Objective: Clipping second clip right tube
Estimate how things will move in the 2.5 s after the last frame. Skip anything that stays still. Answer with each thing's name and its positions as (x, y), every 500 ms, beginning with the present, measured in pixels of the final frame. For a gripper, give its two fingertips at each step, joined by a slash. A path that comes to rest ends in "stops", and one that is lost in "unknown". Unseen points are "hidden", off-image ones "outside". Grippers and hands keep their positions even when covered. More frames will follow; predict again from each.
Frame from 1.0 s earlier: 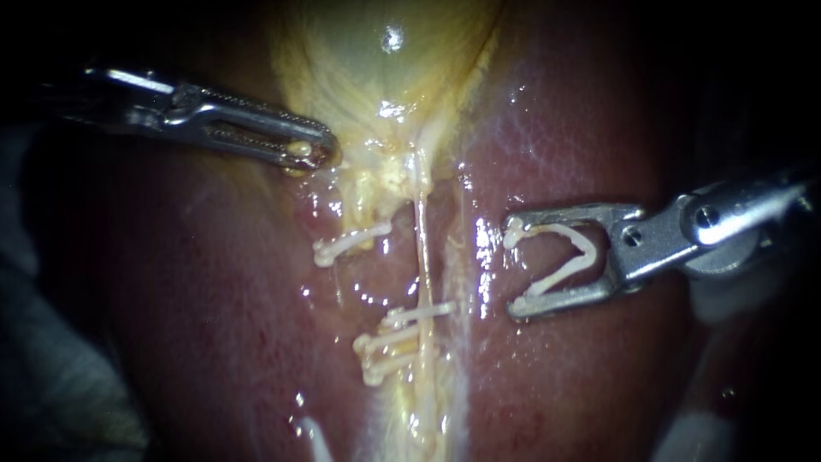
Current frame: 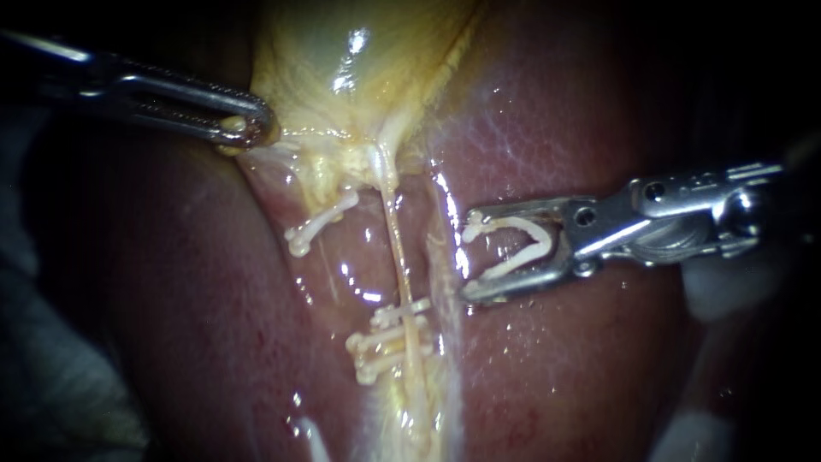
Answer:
white surgical clip: (508, 253) (461, 262) (425, 268) (407, 274) (397, 282) (395, 291)
right gripper: (466, 214)/(462, 295) (425, 230)/(416, 298) (393, 242)/(381, 299) (373, 249)/(364, 302) (359, 260)/(354, 310) (351, 276)/(352, 320)

